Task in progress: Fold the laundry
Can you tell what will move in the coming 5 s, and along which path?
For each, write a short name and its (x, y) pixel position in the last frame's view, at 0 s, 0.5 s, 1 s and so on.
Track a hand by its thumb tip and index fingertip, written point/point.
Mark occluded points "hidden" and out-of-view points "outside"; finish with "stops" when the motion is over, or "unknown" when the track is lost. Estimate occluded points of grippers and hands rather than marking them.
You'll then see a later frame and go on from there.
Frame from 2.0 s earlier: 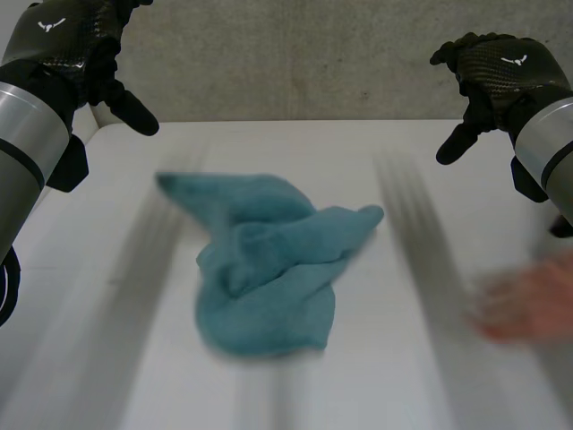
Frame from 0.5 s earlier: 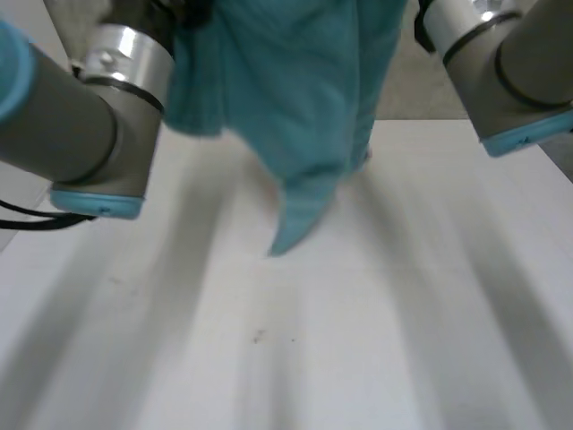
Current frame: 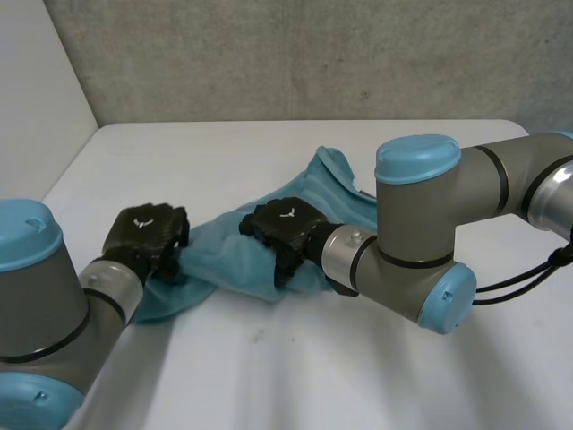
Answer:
teal towel: (269, 244) (270, 249) (272, 258) (264, 236) (251, 172) (273, 139) (300, 228) (300, 242) (303, 244) (302, 242) (299, 228)
left robot hand: (172, 276)/(187, 237) (198, 238)/(229, 154) (259, 242)/(298, 191) (233, 163)/(250, 131) (177, 82)/(194, 36) (148, 77)/(152, 37) (168, 193)/(173, 167) (175, 233)/(203, 161) (197, 246)/(228, 193) (173, 239)/(196, 202) (154, 178)/(169, 143)
right robot hand: (279, 285)/(242, 228) (363, 244)/(334, 174) (395, 279)/(367, 210) (373, 267)/(348, 200) (319, 261)/(303, 189) (362, 144)/(344, 91) (370, 257)/(347, 224) (370, 295)/(346, 247) (371, 299)/(347, 252) (376, 297)/(353, 247) (403, 276)/(382, 214)

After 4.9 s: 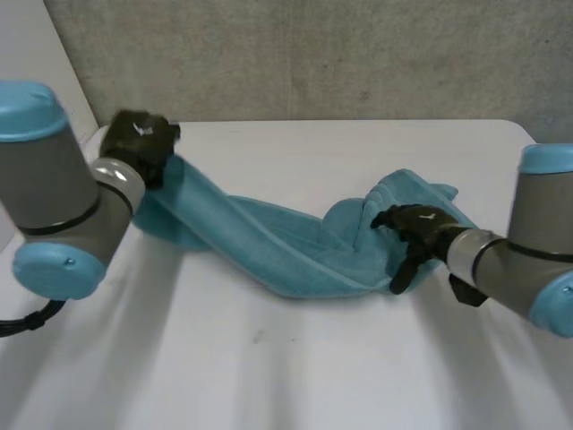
teal towel: (300, 233) (295, 211) (290, 188) (303, 195) (302, 169) (309, 193) (282, 170) (242, 148) (238, 157) (331, 246) (300, 40)
left robot hand: (159, 183)/(176, 148) (131, 157)/(145, 124) (103, 130)/(115, 100) (114, 132)/(125, 105) (150, 127)/(159, 103) (152, 157)/(162, 133) (124, 87)/(140, 52) (103, 4)/(121, 0) (80, 48)/(96, 29) (121, 199)/(135, 172) outside
right robot hand: (395, 290)/(372, 226) (438, 217)/(420, 168) (481, 144)/(467, 110) (485, 128)/(469, 101) (446, 148)/(427, 118) (407, 226)/(390, 199) (406, 262)/(399, 219) (418, 254)/(418, 217) (489, 182)/(481, 167) (517, 225)/(495, 207) outside

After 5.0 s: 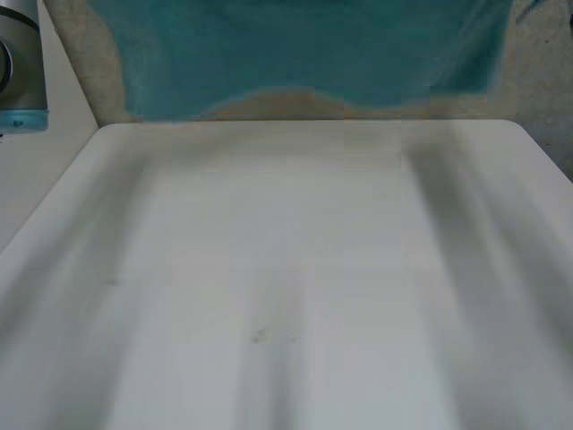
teal towel: (300, 40) (304, 193) (303, 189) (301, 185) (300, 182) (321, 227) (325, 234) (320, 215) (318, 209) (319, 212) (320, 214)
left robot hand: outside (116, 173)/(125, 152) (108, 171)/(116, 149) (99, 169)/(107, 146) (90, 168)/(98, 143) (88, 236)/(104, 214) (108, 226)/(122, 200) (132, 192)/(142, 162) (140, 189)/(149, 145) (141, 193)/(151, 131) (142, 198)/(152, 117)
right robot hand: outside (421, 245)/(406, 223) (440, 237)/(431, 217) (460, 230)/(457, 212) (479, 223)/(483, 206) (545, 263)/(533, 243) (527, 238)/(508, 214) (484, 198)/(467, 169) (486, 203)/(471, 172) (503, 224)/(489, 193) (519, 246)/(508, 215)

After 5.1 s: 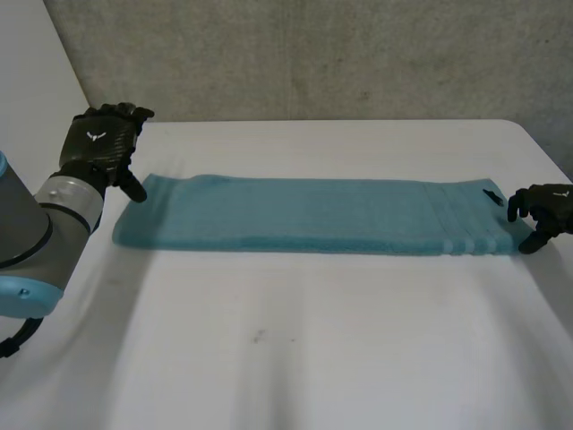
teal towel: (321, 215) (321, 215) (389, 224) (335, 225) (312, 227) (306, 227) (297, 224) (294, 228) (295, 228) (292, 230) (279, 235)
left robot hand: (142, 199)/(152, 114) (143, 202)/(154, 118) (141, 204)/(152, 119) (136, 206)/(146, 120) (188, 207)/(205, 124) (214, 216)/(238, 136) (199, 231)/(225, 150) (168, 208)/(188, 124) (304, 228)/(329, 146) (261, 234)/(272, 166) (233, 251)/(246, 189)
right robot hand: (523, 250)/(511, 219) (522, 247)/(516, 231) outside (228, 254)/(191, 224) (299, 243)/(271, 190) (330, 225)/(307, 171) (303, 206)/(276, 176) (271, 242)/(227, 177) (368, 213)/(360, 144) (346, 235)/(333, 175) (313, 245)/(295, 188)

